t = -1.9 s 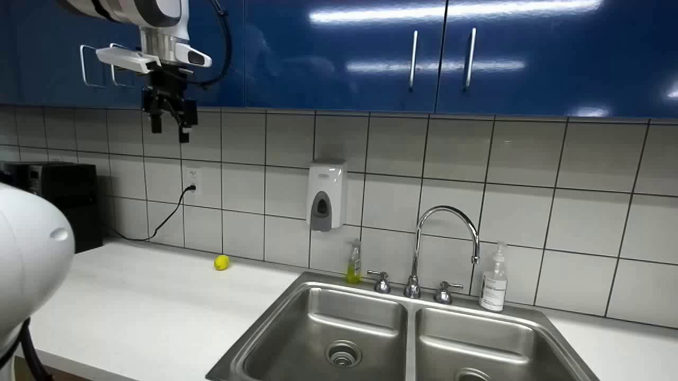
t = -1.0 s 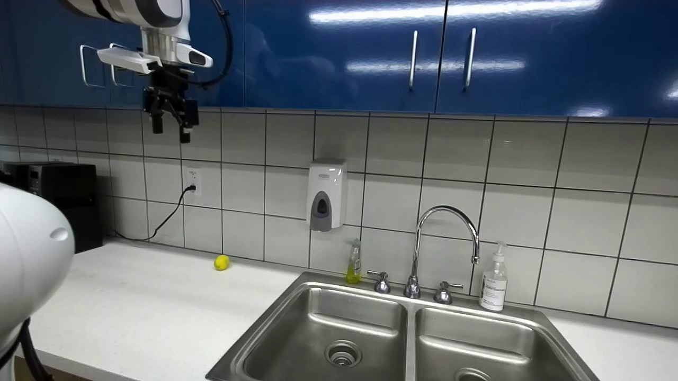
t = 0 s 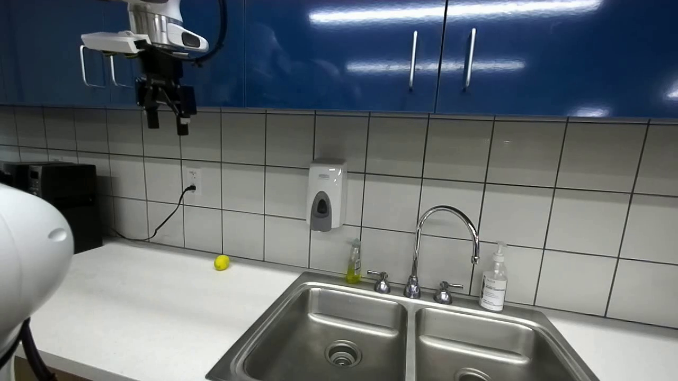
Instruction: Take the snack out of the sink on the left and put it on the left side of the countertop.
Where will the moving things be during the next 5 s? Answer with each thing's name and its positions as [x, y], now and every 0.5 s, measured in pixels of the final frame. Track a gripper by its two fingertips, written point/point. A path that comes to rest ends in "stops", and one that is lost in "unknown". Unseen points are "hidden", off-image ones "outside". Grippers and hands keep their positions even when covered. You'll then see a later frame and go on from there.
gripper: [185, 135]/[156, 129] [195, 148]/[167, 143] [205, 170]/[181, 165] [212, 188]/[192, 181] [219, 211]/[202, 201] [243, 245]/[228, 229] [276, 276]/[261, 257] [302, 315]/[287, 292] [321, 341]/[306, 317] stops

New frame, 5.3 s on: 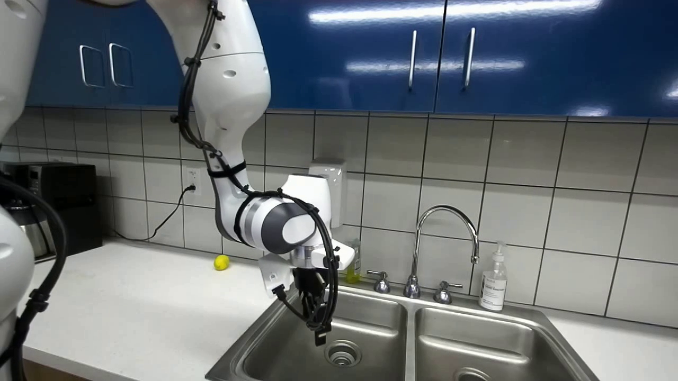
gripper: [322, 343]/[307, 320] [324, 353]/[311, 330] [331, 373]/[320, 348] outside/[327, 367] outside outside outside outside outside outside [357, 369]/[353, 360]

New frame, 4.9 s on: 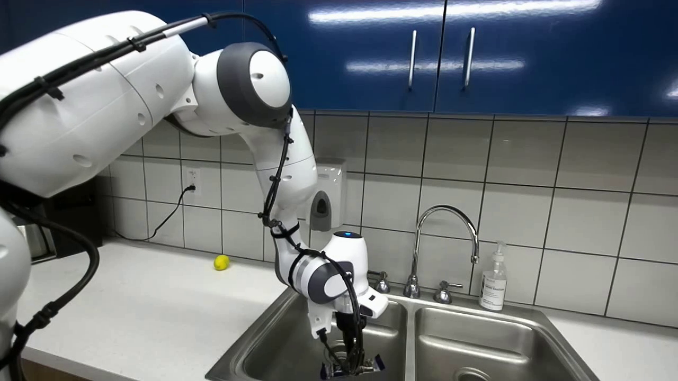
dark blue snack packet: [353, 368] [348, 349] [325, 329] [296, 315] [257, 307] [218, 299] [194, 304] [174, 313] [167, 319] [166, 325] [166, 327]
gripper: [355, 375]/[352, 366] [352, 354]/[348, 346] [331, 333]/[325, 326] [304, 317]/[296, 312] [267, 301]/[257, 297] [226, 297]/[216, 294] [190, 308]/[179, 305] [177, 313]/[166, 310] [174, 320]/[164, 317] [177, 324]/[164, 319] [190, 322]/[163, 312]

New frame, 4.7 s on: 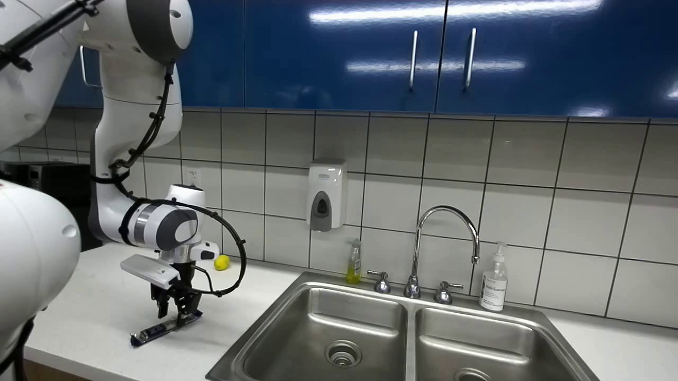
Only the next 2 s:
gripper: [181, 324]/[163, 317] [192, 319]/[165, 309] [199, 299]/[172, 290] [199, 292]/[169, 282] [201, 288]/[172, 278]

